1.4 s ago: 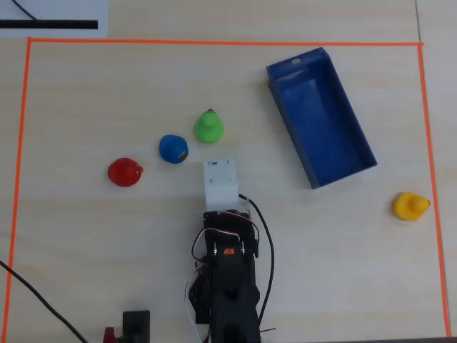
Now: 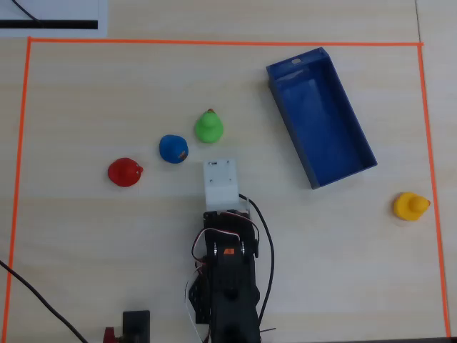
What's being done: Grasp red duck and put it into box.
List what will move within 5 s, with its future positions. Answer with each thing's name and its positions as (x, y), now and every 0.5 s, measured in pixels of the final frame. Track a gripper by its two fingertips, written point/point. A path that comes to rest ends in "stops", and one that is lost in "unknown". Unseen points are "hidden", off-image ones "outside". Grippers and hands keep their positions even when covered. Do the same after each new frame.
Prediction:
red duck: (125, 172) (125, 172) (125, 172) (125, 172) (125, 172) (125, 172) (144, 147) (162, 121) (181, 96) (352, 77) (328, 114)
gripper: (226, 214)/(218, 215) (226, 214)/(217, 215) (226, 214)/(222, 215) (186, 176)/(171, 181) (153, 167)/(133, 177) (139, 166)/(119, 177) (140, 165)/(118, 177) (143, 163)/(138, 165) (194, 89)/(188, 89) (362, 81)/(357, 78) (334, 118)/(329, 116)

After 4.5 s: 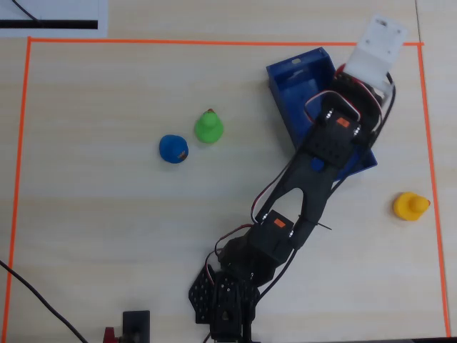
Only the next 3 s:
red duck: (352, 77) (328, 114) (316, 122) (311, 126) stops
gripper: (362, 81)/(357, 78) (334, 118)/(329, 116) (335, 112)/(327, 109) (320, 105)/(314, 103) (222, 205)/(222, 205) (220, 214)/(219, 214) (222, 214)/(221, 214)

